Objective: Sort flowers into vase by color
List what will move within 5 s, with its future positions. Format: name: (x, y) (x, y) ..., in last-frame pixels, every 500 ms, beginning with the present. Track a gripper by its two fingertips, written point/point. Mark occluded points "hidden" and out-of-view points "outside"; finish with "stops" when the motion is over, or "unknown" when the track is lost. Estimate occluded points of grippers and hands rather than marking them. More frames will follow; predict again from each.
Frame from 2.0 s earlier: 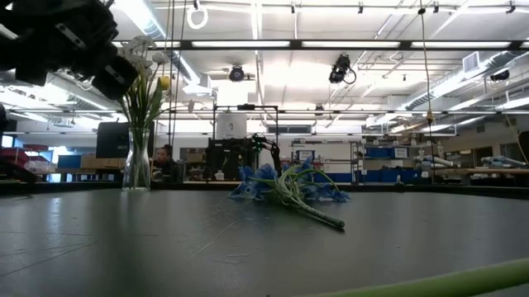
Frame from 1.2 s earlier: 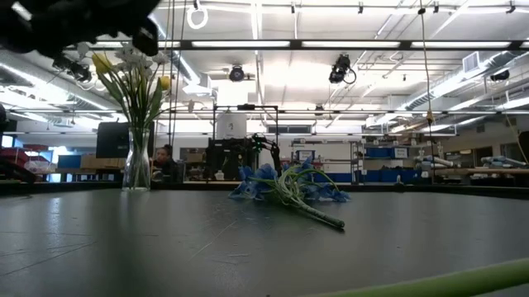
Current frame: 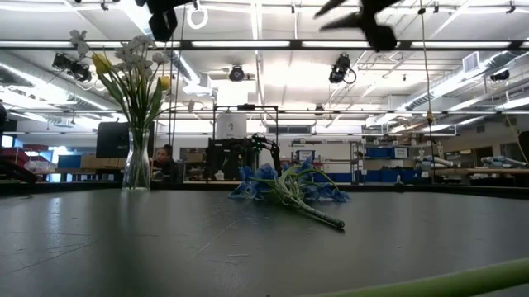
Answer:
blue flower bunch: (288, 189) (288, 189) (288, 189) (289, 189) (290, 190) (284, 188) (269, 183) (264, 110) (258, 43) (247, 12) (246, 11)
left gripper: outside (184, 23)/(184, 15) (181, 31)/(179, 23) (178, 39)/(175, 28) (174, 47)/(171, 34) (172, 52)/(169, 37) (172, 53)/(169, 37) (177, 46)/(174, 30) (197, 29)/(194, 17) (236, 1)/(231, 0) (240, 0)/(235, 0)
right gripper: (314, 17)/(319, 30) (283, 111)/(296, 120) (296, 158)/(300, 159) (290, 163)/(306, 170) (283, 168)/(313, 181) (276, 176)/(305, 189) (266, 190)/(275, 192) (263, 121)/(269, 122) (261, 68)/(269, 69) outside outside

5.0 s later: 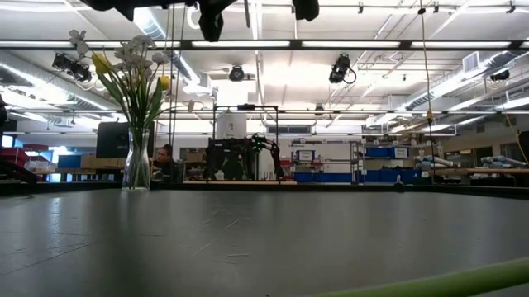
blue flower bunch: (246, 11) (246, 12) (223, 16) (205, 21) (195, 24) (192, 25) (188, 26) (187, 27) (185, 28) (184, 29) hidden
right gripper: outside outside outside outside outside outside (441, 0)/(442, 2) (436, 11)/(437, 14) (430, 25)/(430, 29) (424, 39)/(424, 44) (422, 42)/(422, 47)

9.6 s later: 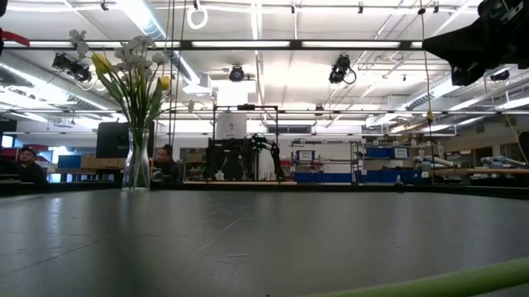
right gripper: (422, 42)/(422, 47) (422, 42)/(422, 47) (422, 42)/(422, 47) (422, 42)/(422, 47) (422, 42)/(422, 47) (422, 42)/(422, 47) (422, 42)/(422, 47) (423, 36)/(423, 41) (424, 7)/(426, 12) (410, 14)/(418, 20) (331, 52)/(333, 58)

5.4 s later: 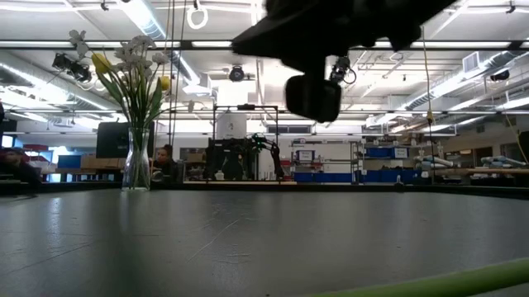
red flower with thick green stem: (446, 283) (446, 283) (446, 283) (446, 283) hidden (236, 262) (188, 164) (165, 45) (139, 6) hidden hidden
right gripper: (231, 42)/(234, 50) (192, 100)/(201, 114) (151, 151)/(169, 171) (89, 193)/(122, 217) (0, 287)/(18, 288) (0, 268)/(5, 262) (38, 149)/(49, 151) outside outside outside outside

